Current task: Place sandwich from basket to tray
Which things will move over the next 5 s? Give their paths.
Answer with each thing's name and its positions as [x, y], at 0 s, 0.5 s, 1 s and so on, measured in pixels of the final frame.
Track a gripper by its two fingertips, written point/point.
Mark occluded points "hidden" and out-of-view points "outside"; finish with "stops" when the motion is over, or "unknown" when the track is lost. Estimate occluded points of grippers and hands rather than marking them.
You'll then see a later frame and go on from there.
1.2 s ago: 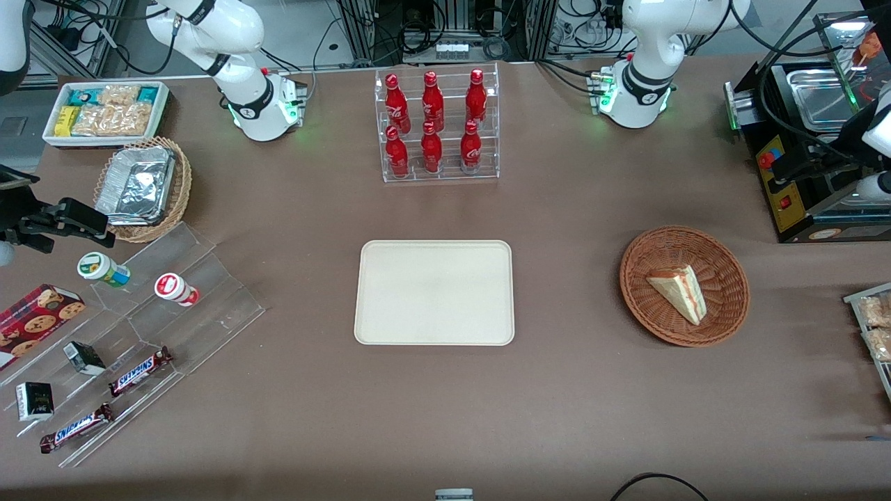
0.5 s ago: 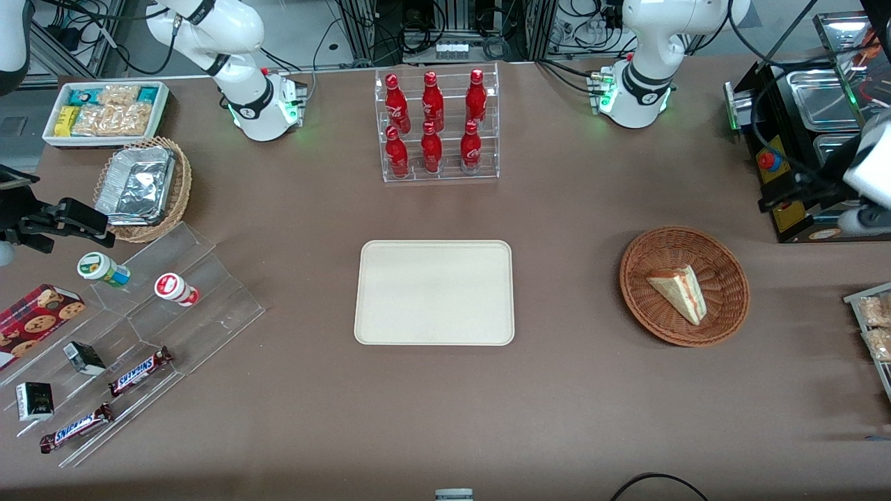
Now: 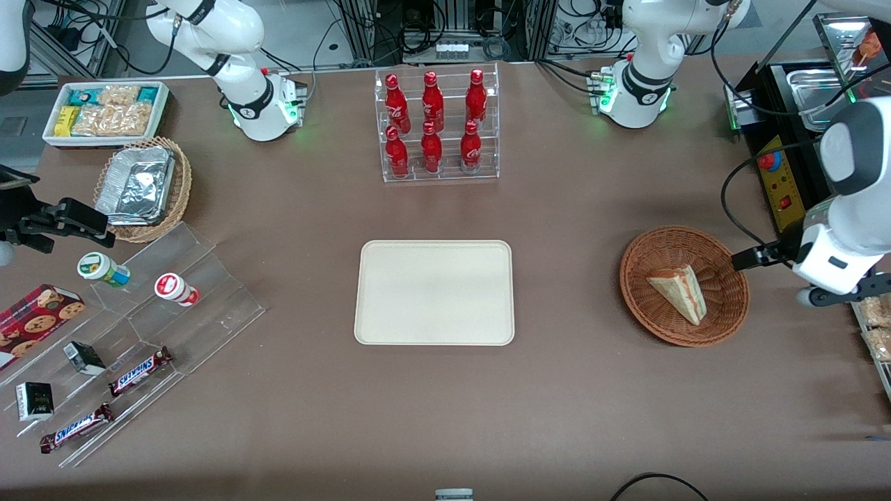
triangular sandwich: [679, 292] [679, 292] [679, 292] [679, 292] [679, 292] [679, 291] [676, 288] [648, 286] [566, 289] [502, 288] [484, 288]
gripper: [737, 266]/[784, 254] [722, 280]/[760, 261] [705, 289]/[733, 264] [689, 291]/[713, 264] [680, 294]/[705, 269] [666, 296]/[687, 274] [673, 286]/[679, 280] [652, 272]/[658, 268] [560, 263]/[568, 262] [496, 267]/[503, 267] [479, 272]/[485, 271]

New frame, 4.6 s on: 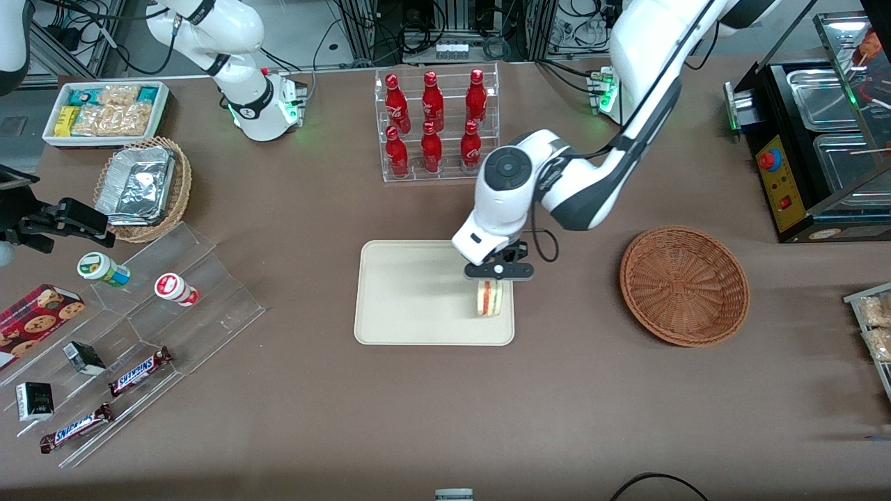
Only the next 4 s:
gripper: [489, 267]/[495, 267] [476, 271]/[482, 271] [475, 273]/[482, 273] [466, 278]/[492, 277] [500, 278]/[542, 268] [572, 260]/[620, 246] [656, 240]/[709, 232] [725, 204]/[779, 200] [739, 176]/[793, 170]

